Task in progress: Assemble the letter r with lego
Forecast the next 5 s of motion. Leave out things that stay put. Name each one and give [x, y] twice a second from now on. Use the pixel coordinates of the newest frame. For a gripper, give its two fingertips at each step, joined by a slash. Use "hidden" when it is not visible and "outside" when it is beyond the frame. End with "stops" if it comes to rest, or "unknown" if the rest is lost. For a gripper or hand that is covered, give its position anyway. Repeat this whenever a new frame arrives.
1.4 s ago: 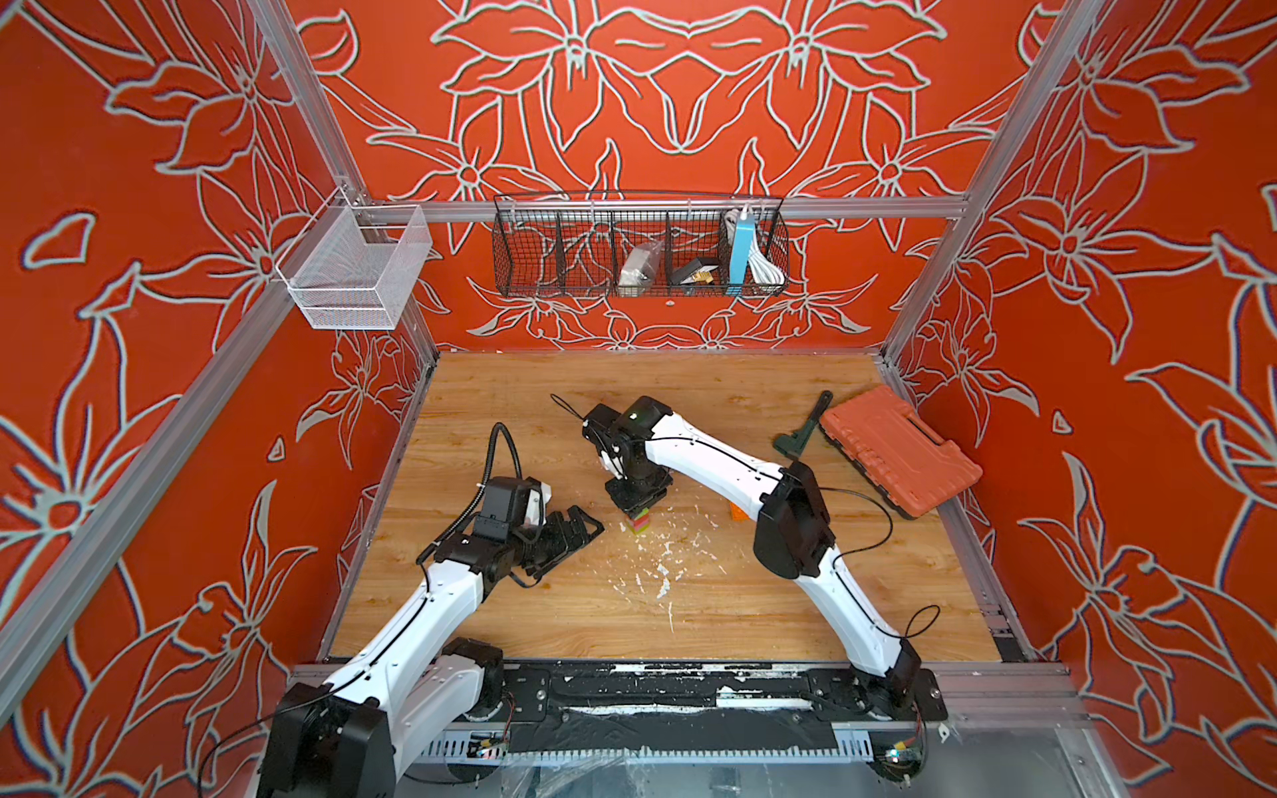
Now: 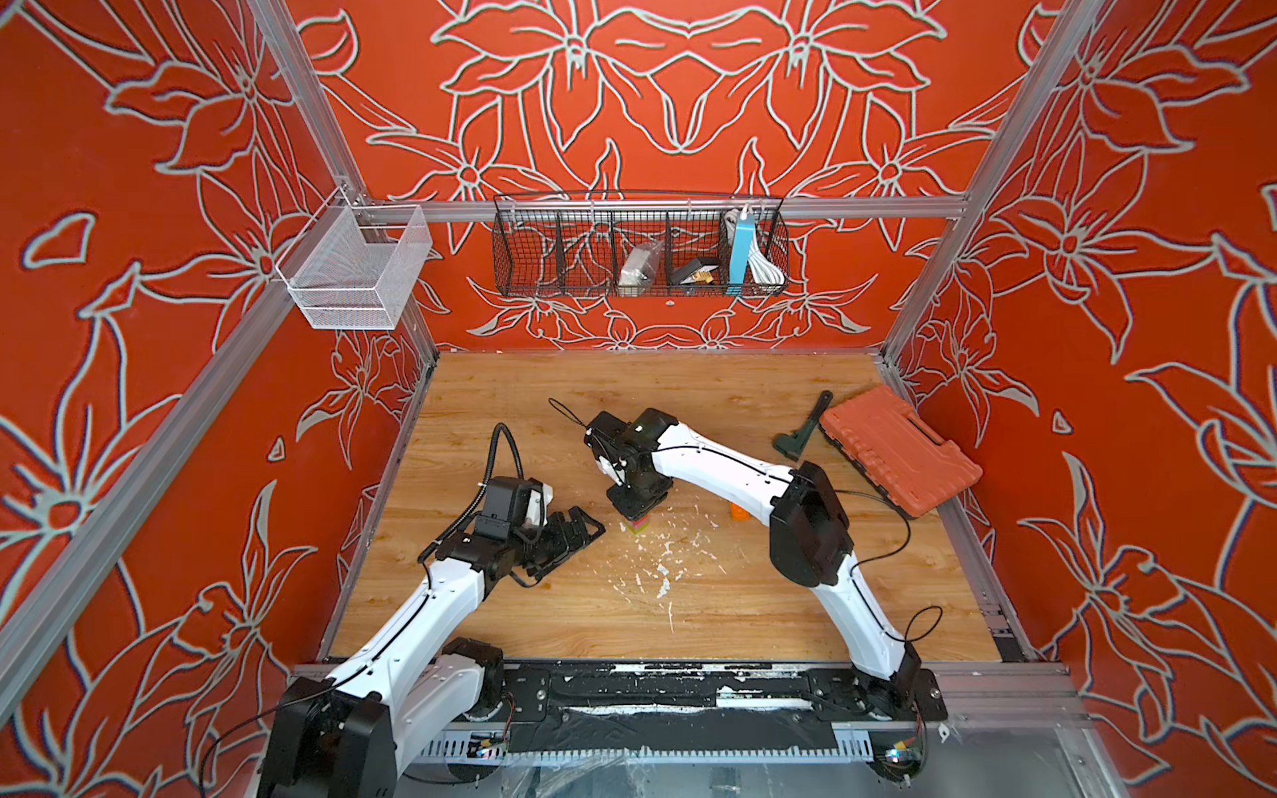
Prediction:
green, pink and orange lego assembly: [632, 515] [620, 492] [608, 470] [602, 470] [601, 485] [601, 485] [601, 486] [601, 487] [601, 487] hidden hidden
robot's left gripper: [570, 554]/[603, 530] [555, 525]/[589, 502] [554, 506]/[596, 486] [555, 519]/[598, 499] [555, 528]/[597, 508] [558, 517]/[603, 502] [593, 482]/[639, 476] [640, 439]/[683, 439] [655, 429]/[685, 431] stops
robot's right gripper: [634, 522]/[645, 513] [621, 506]/[634, 499] [610, 464]/[620, 466] [602, 475]/[611, 478] [606, 484]/[622, 491] [645, 486]/[669, 486] [737, 464]/[773, 463] [784, 490]/[815, 499] [788, 499]/[819, 508] stops

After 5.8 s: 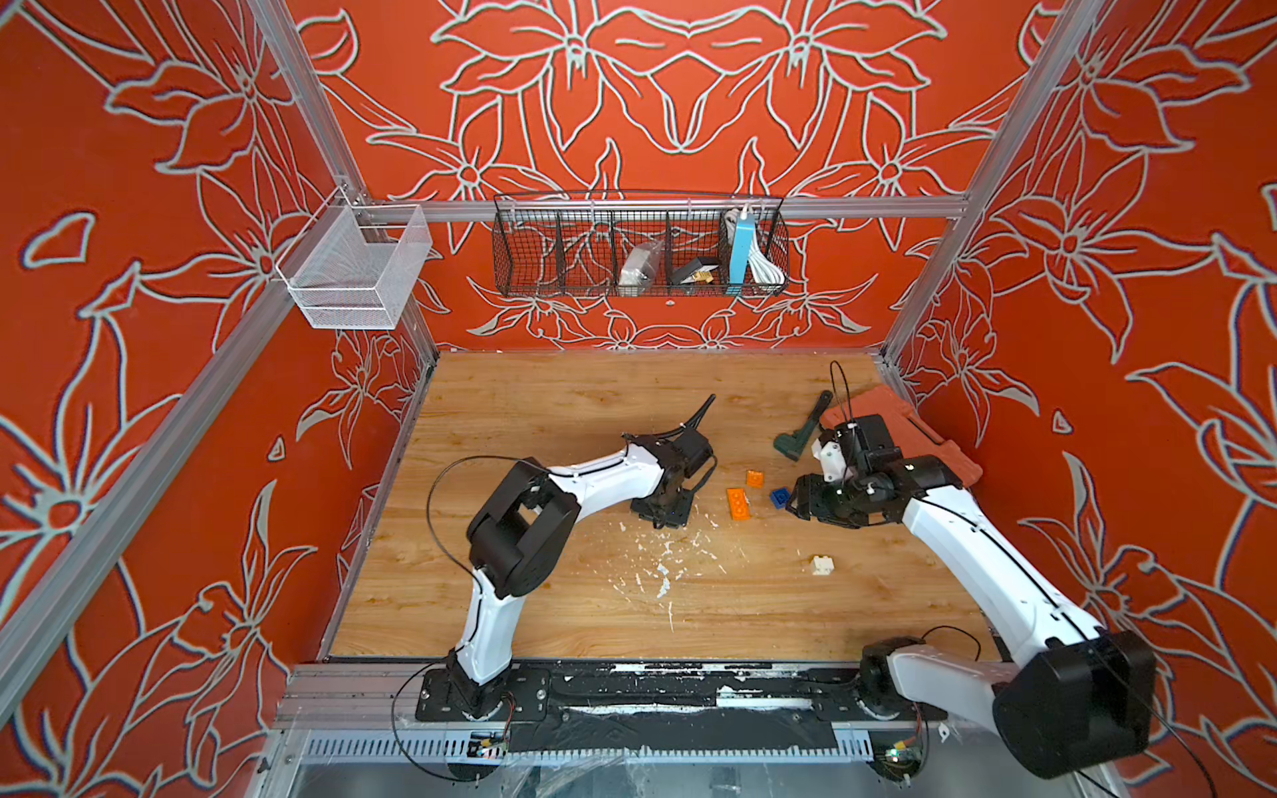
robot's left gripper: [657, 515]/[671, 519] [626, 555]/[646, 560] [615, 544]/[657, 552] [611, 541]/[655, 549] [612, 539]/[654, 547] [598, 531]/[641, 534] [562, 536]/[604, 529] [558, 548]/[600, 538] [555, 550]/[598, 539] [555, 552]/[599, 542] [577, 547]/[621, 547]
robot's right gripper: [788, 506]/[816, 512] [787, 512]/[816, 518] [800, 526]/[836, 533] [802, 556]/[838, 562] [809, 565]/[826, 568] [768, 548]/[785, 547] [690, 513]/[704, 507] [664, 522]/[678, 515] [668, 540]/[686, 531] [672, 540]/[705, 526] [674, 546]/[702, 528]

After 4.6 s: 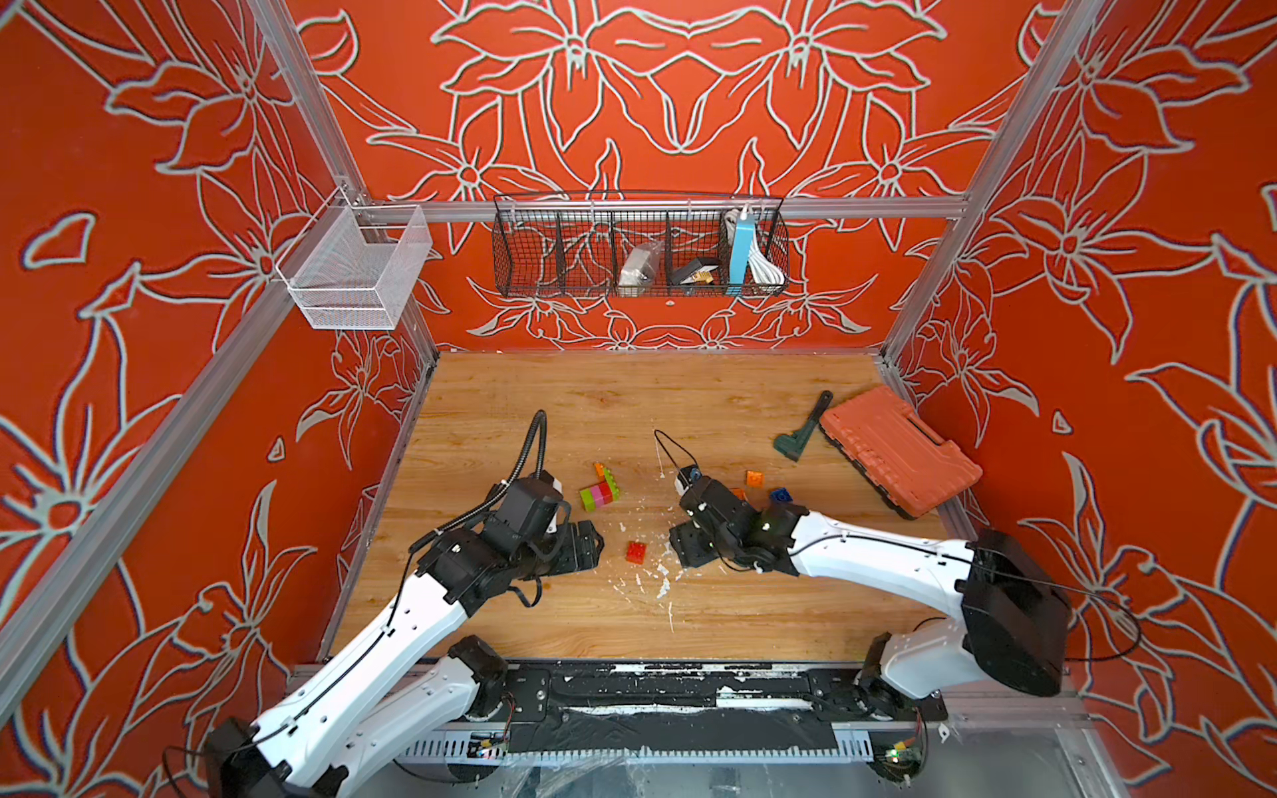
white lego brick: hidden hidden [684, 543] [684, 543] [684, 543] [684, 543] [687, 541] [694, 537] hidden [645, 471] hidden
robot's left gripper: [557, 551]/[602, 543] [580, 546]/[625, 549] [564, 521]/[612, 526] [558, 529]/[604, 527] [561, 528]/[606, 527] [560, 529]/[606, 527] [560, 530]/[605, 527] [564, 523]/[609, 516] [563, 504]/[603, 487] [543, 489]/[573, 463] [525, 485]/[545, 455]
robot's right gripper: [672, 539]/[705, 525] [677, 551]/[706, 533] [675, 546]/[704, 529] [680, 545]/[705, 531] [674, 547]/[696, 534] [677, 551]/[692, 541] [680, 550]/[693, 542] [684, 524]/[697, 516] [664, 481]/[677, 473] [631, 492]/[641, 481] [639, 544]/[648, 531]

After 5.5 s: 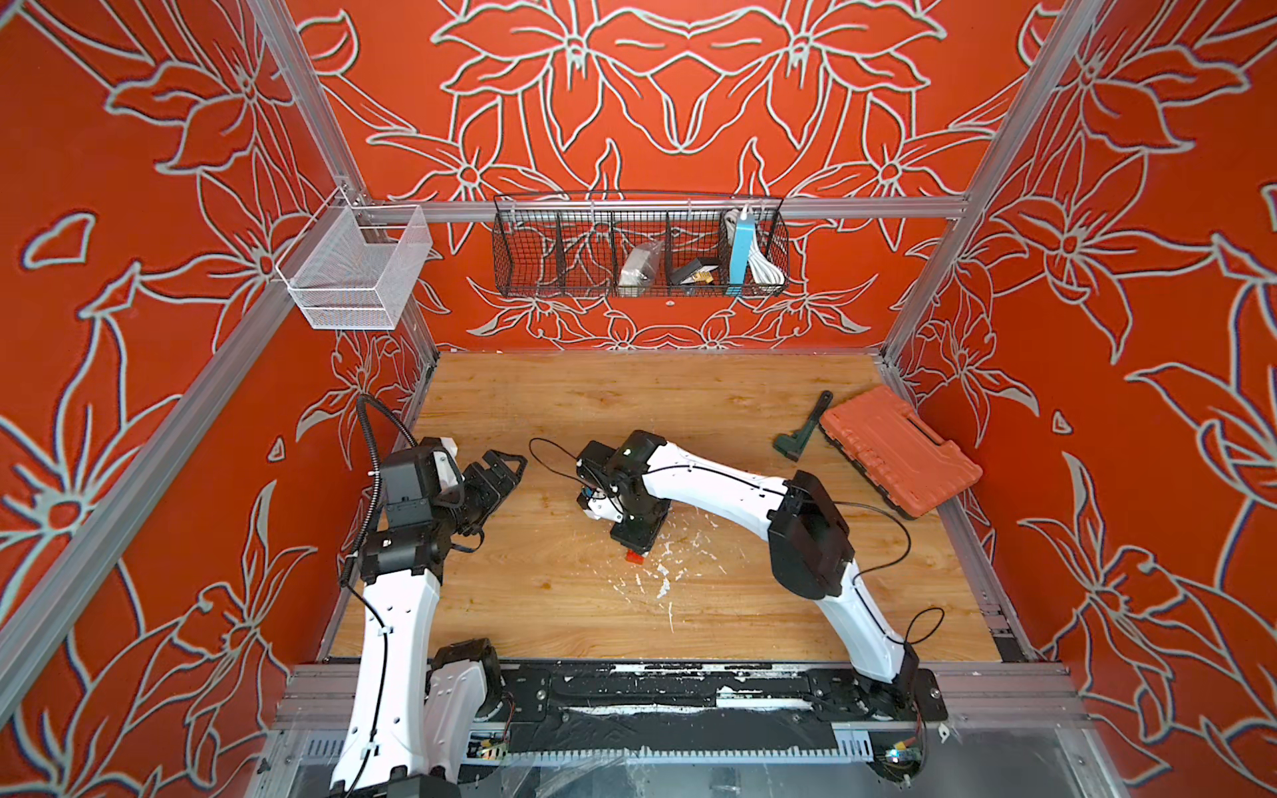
robot's left gripper: [497, 494]/[524, 460] [492, 498]/[521, 464] [491, 496]/[521, 462] [490, 495]/[520, 461] [491, 494]/[521, 461] [495, 493]/[525, 460] [497, 484]/[528, 453] [500, 483]/[530, 453] [503, 485]/[535, 456] [541, 513]/[583, 494] [566, 531]/[611, 519]
robot's right gripper: [638, 553]/[645, 538] [634, 555]/[641, 541] [631, 555]/[637, 540] [634, 556]/[639, 541] [634, 555]/[638, 540] [633, 559]/[638, 544] [633, 561]/[638, 546] [630, 563]/[635, 548] [628, 558]/[635, 545] [665, 503]/[677, 495] [666, 496]/[680, 490]

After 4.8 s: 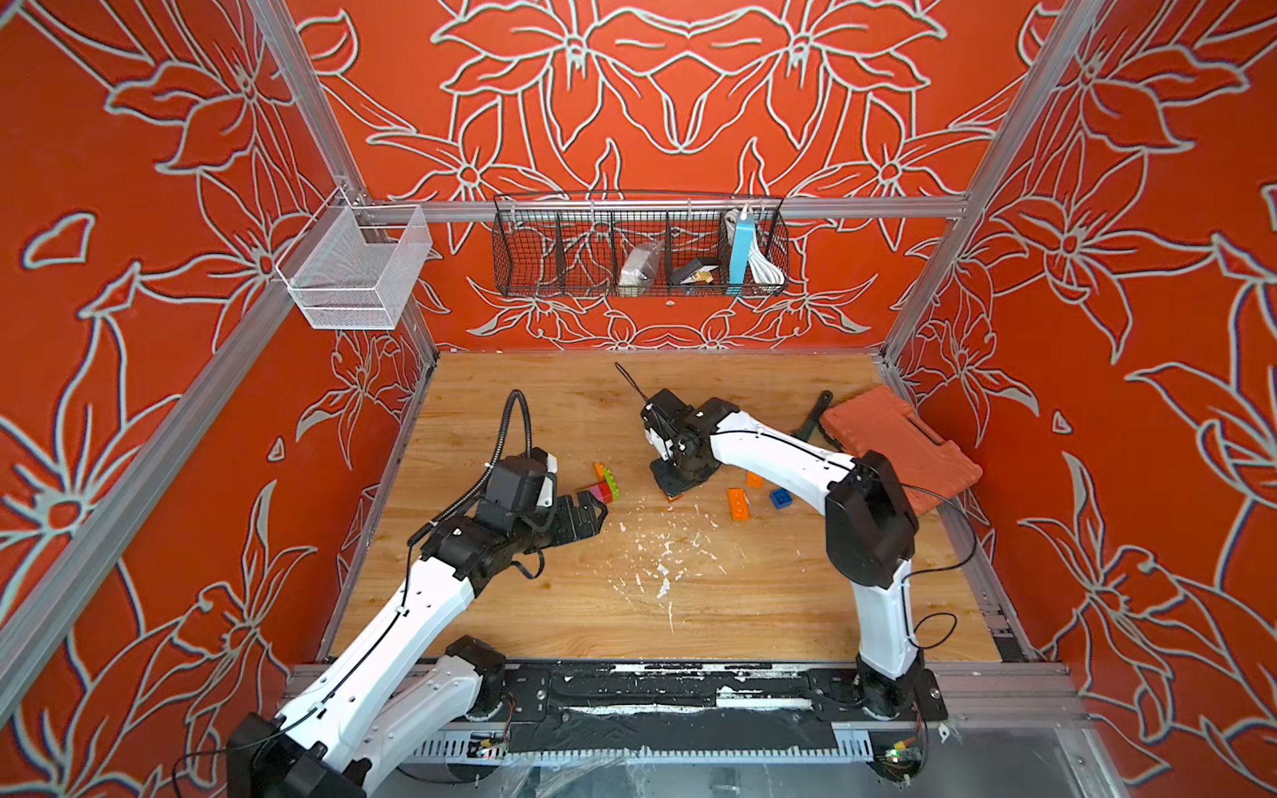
blue lego brick: [780, 497] hidden hidden [780, 497] [780, 497] [780, 497] [780, 497] hidden hidden hidden [682, 575]
robot's left gripper: [561, 524]/[606, 511] [565, 529]/[611, 518] [561, 530]/[608, 519] [622, 511]/[668, 513] [695, 512]/[741, 523] [693, 520]/[739, 531] [692, 519]/[738, 530] [617, 528]/[665, 532] [567, 561]/[614, 555] [568, 565]/[616, 559] [610, 579]/[662, 580]
robot's right gripper: [667, 489]/[680, 483] [655, 511]/[668, 504] [641, 515]/[666, 501] [733, 475]/[762, 471] [771, 498]/[800, 498] [772, 501]/[794, 499] [774, 501]/[789, 500] [732, 538]/[747, 533] [698, 574]/[718, 567] [669, 574]/[689, 568] [738, 527]/[763, 530]

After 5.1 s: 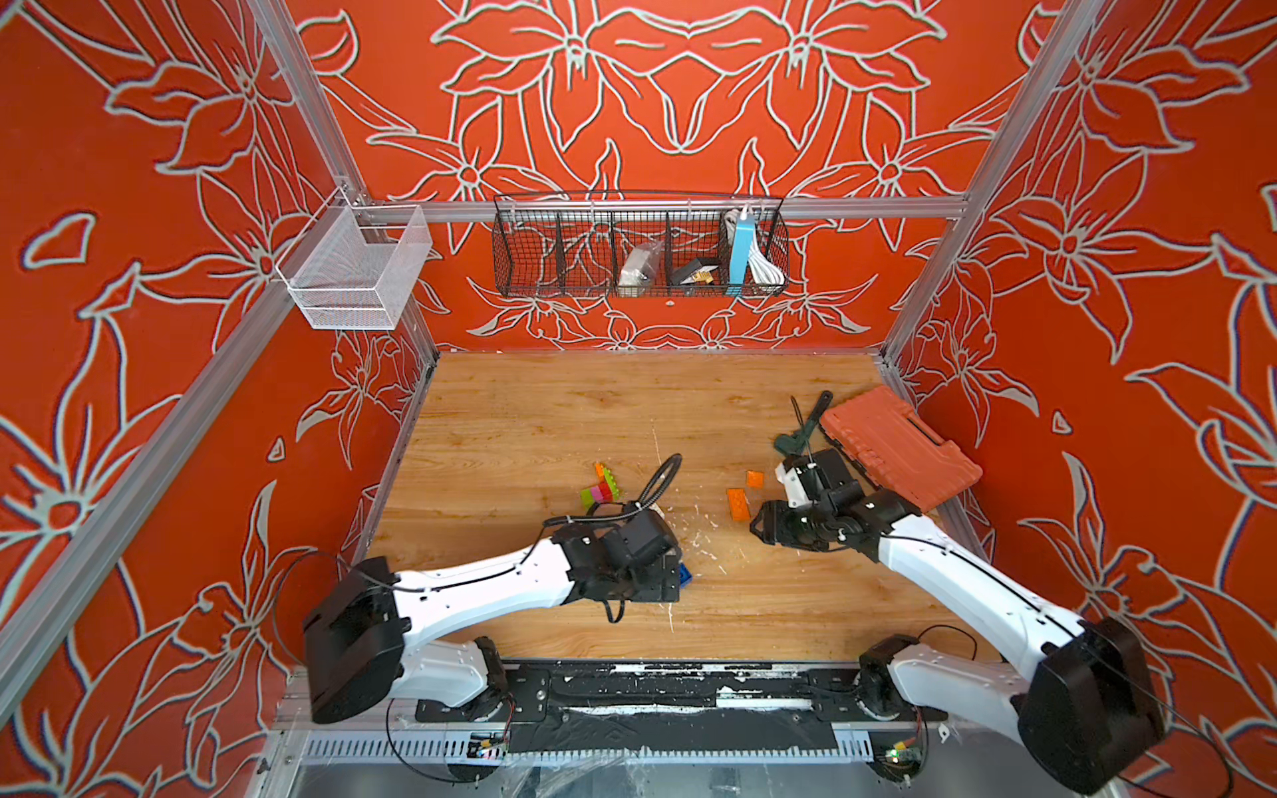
blue lego brick: [682, 575] hidden hidden hidden hidden hidden [668, 507] [648, 485] stops
robot's left gripper: [624, 582]/[676, 582] [663, 575]/[704, 561] [663, 580]/[693, 567] [667, 581]/[689, 570] [671, 577]/[687, 570] [680, 510]/[696, 508] [668, 503]/[681, 514] [652, 481]/[661, 500] stops
robot's right gripper: [751, 528]/[776, 533] [772, 533]/[797, 540] [776, 538]/[802, 544] [777, 541]/[802, 547] [776, 539]/[801, 545] [775, 494]/[807, 500] [778, 454]/[807, 460] [753, 447]/[782, 450] [704, 475]/[716, 464] [693, 492]/[697, 473] [670, 497]/[673, 479]

